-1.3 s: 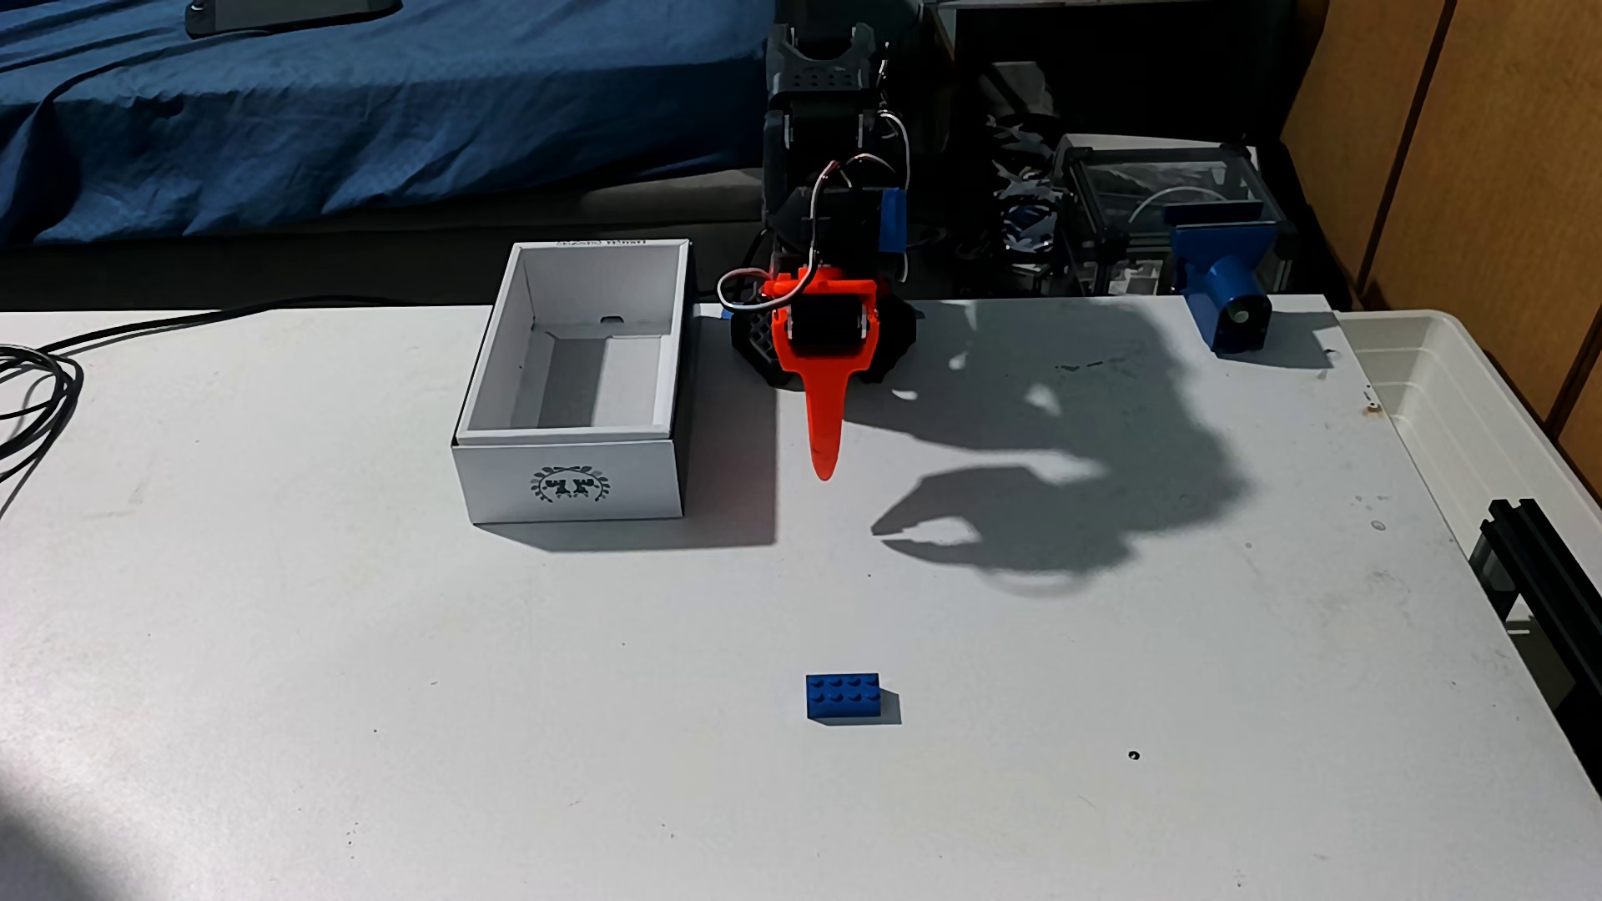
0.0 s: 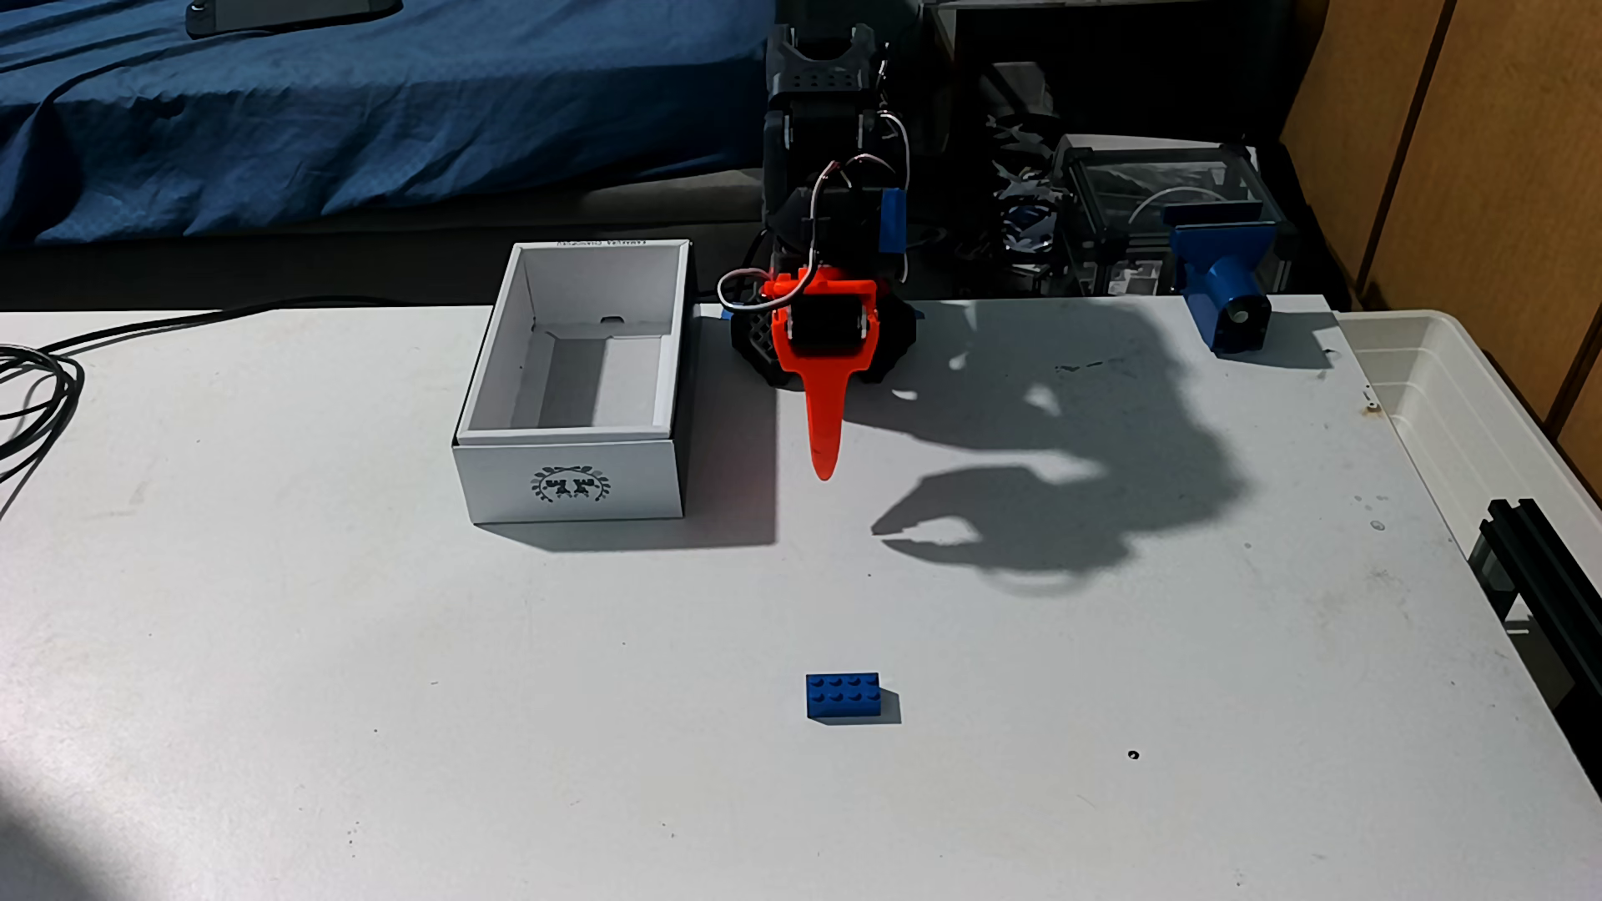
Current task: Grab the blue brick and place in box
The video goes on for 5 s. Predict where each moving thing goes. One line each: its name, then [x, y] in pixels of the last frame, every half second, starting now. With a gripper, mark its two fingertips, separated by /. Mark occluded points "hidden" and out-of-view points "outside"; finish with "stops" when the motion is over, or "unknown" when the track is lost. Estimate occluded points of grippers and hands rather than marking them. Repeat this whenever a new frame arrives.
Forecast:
gripper: [827, 482]/[827, 482] [827, 482]/[827, 482] [827, 482]/[827, 482] [827, 482]/[827, 482] [827, 482]/[827, 482] [827, 482]/[827, 482] [827, 482]/[827, 482] [827, 482]/[827, 482] [827, 482]/[827, 482] [827, 479]/[827, 479] [828, 391]/[828, 391]

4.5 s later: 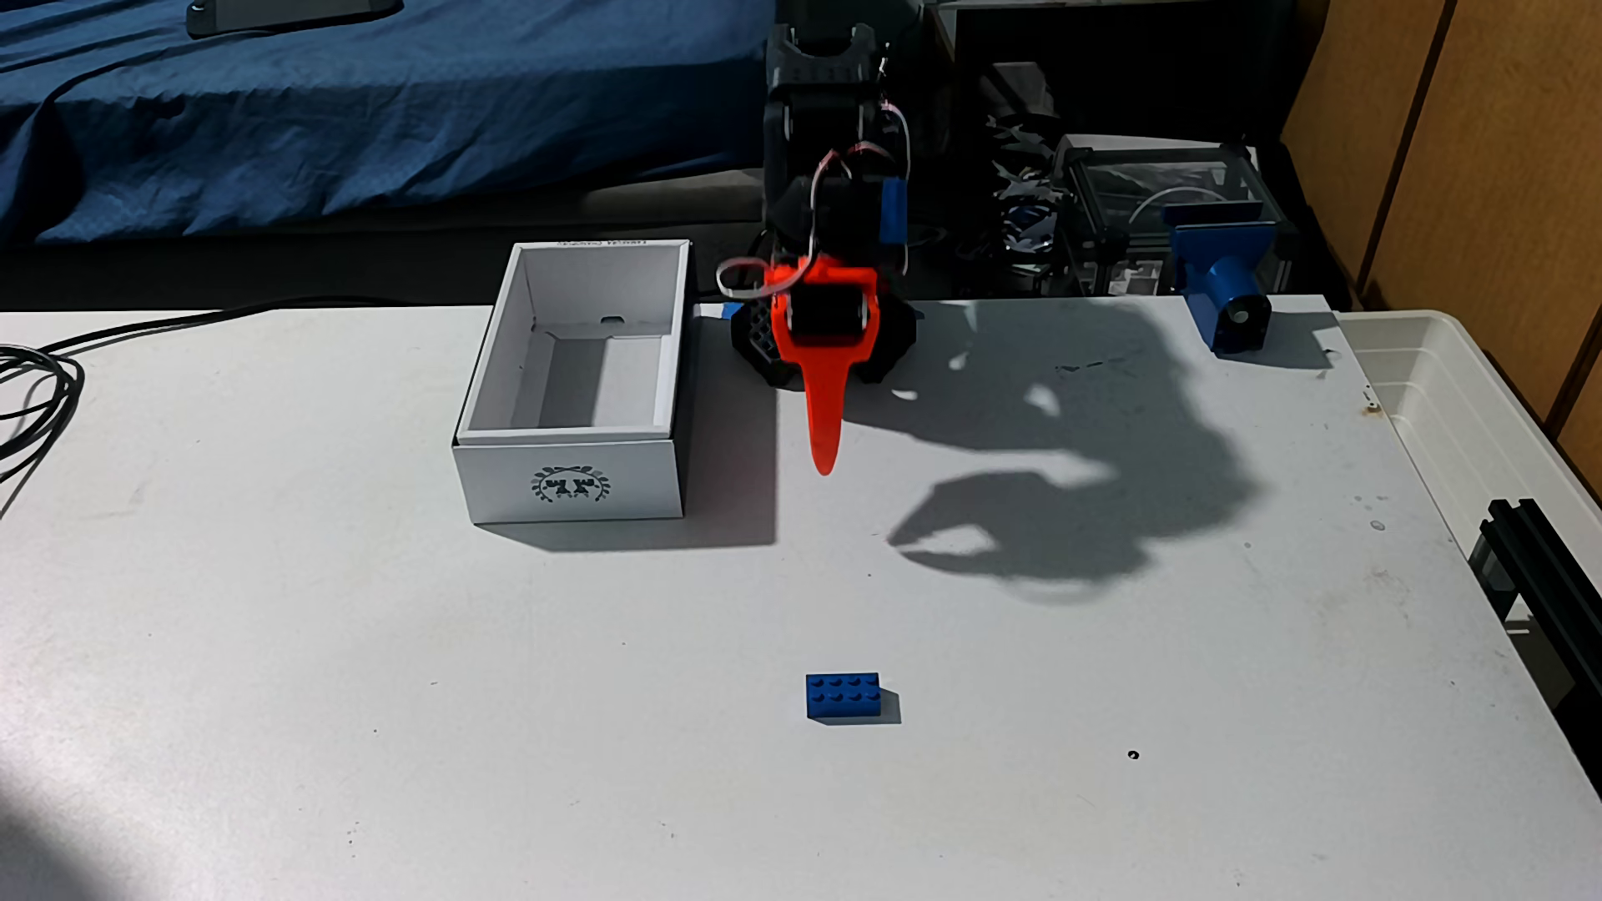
gripper: [827, 479]/[827, 479] [828, 391]/[828, 391] [828, 348]/[828, 348] [763, 320]/[763, 320] [752, 396]/[752, 396] [747, 537]/[747, 537] [789, 593]/[789, 593] [787, 619]/[787, 619] [824, 637]/[824, 637] [839, 675]/[839, 675] [844, 675]/[844, 675]

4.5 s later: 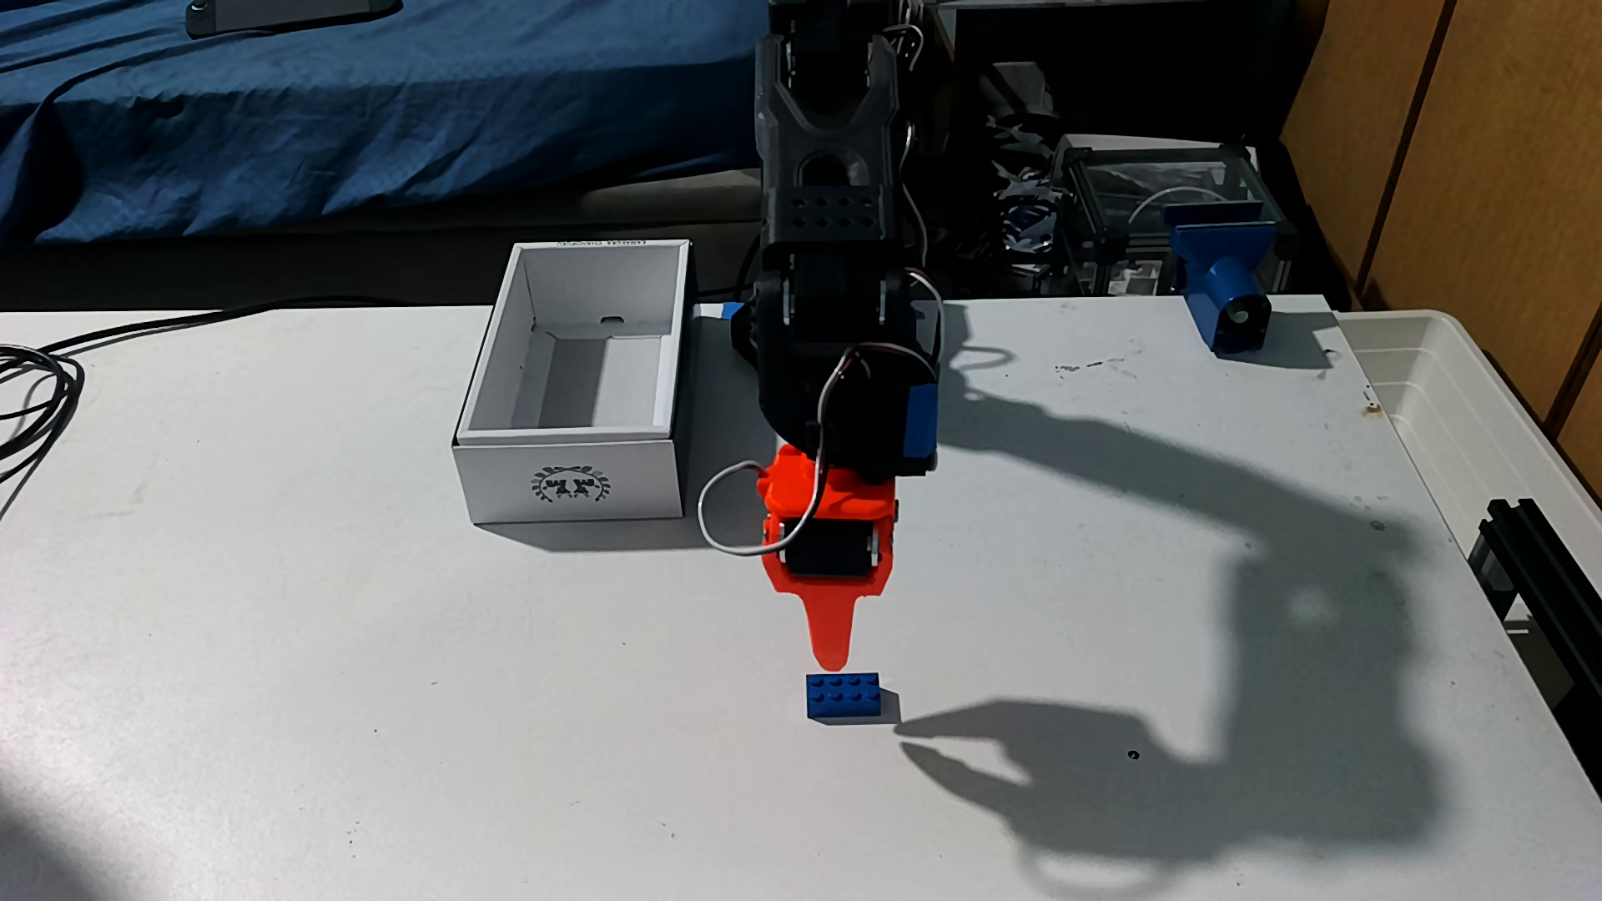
gripper: [839, 675]/[839, 675] [844, 675]/[844, 675] [844, 675]/[844, 675] [864, 673]/[864, 673] [861, 673]/[860, 699] [854, 670]/[852, 721] [847, 665]/[844, 719] [840, 683]/[836, 740] stops

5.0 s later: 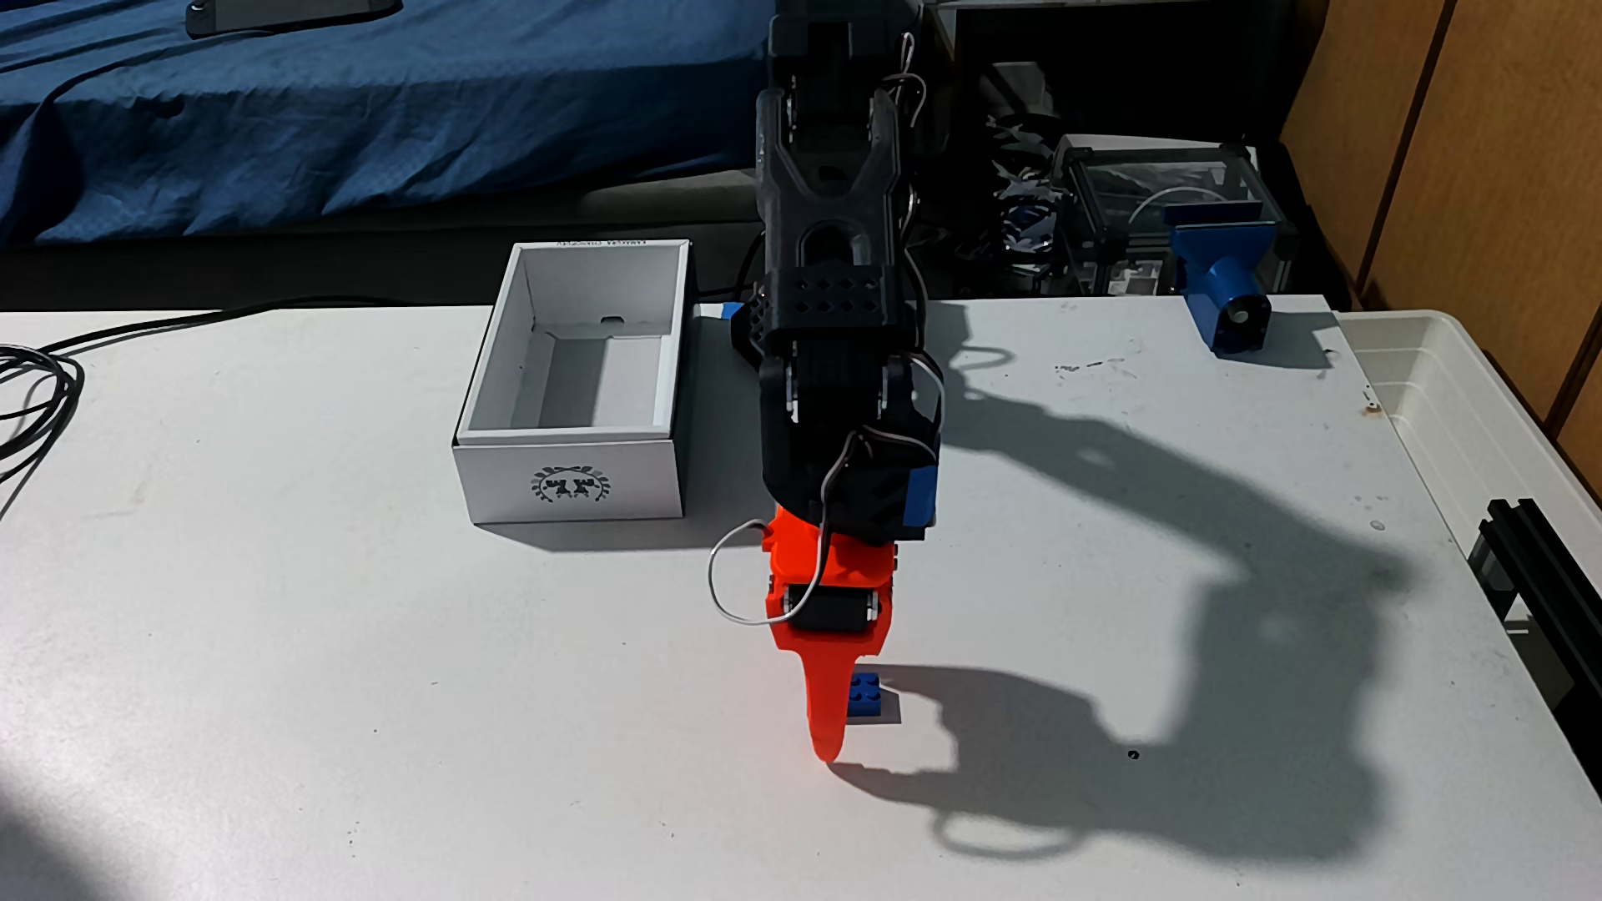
blue toy brick: [844, 696] [844, 690] [844, 684] [814, 642] [742, 545] [669, 445] [602, 353] [564, 317] [555, 336] stops
gripper: [838, 685]/[832, 743] [838, 689]/[835, 719] [838, 688]/[837, 701] [837, 663]/[835, 677] [780, 589]/[776, 602] [669, 456]/[661, 466] [595, 359]/[587, 366] [556, 313]/[546, 320] [545, 343]/[536, 349] stops

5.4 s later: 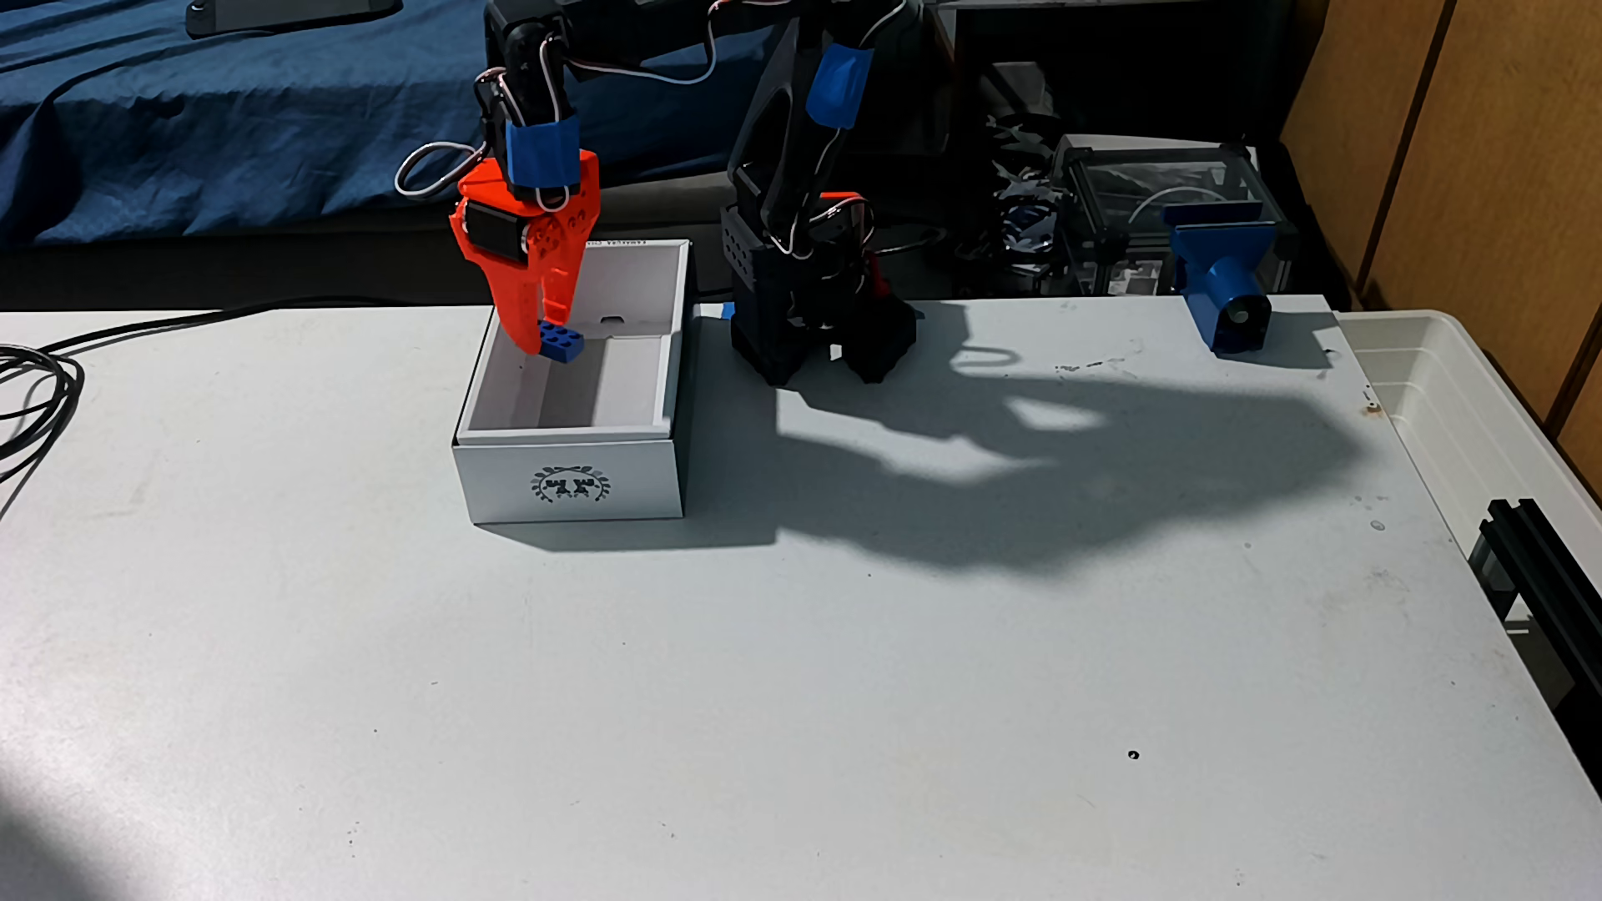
blue toy brick: [553, 340] [585, 386] stops
gripper: [545, 343]/[533, 350] [545, 345]/[501, 374] [539, 329]/[495, 358] [574, 364]/[531, 387] [663, 431]/[629, 439] [762, 447]/[747, 443] [819, 429]/[814, 404] [830, 463]/[828, 442] [829, 472]/[827, 454] [829, 478]/[827, 467] [828, 480]/[827, 476]

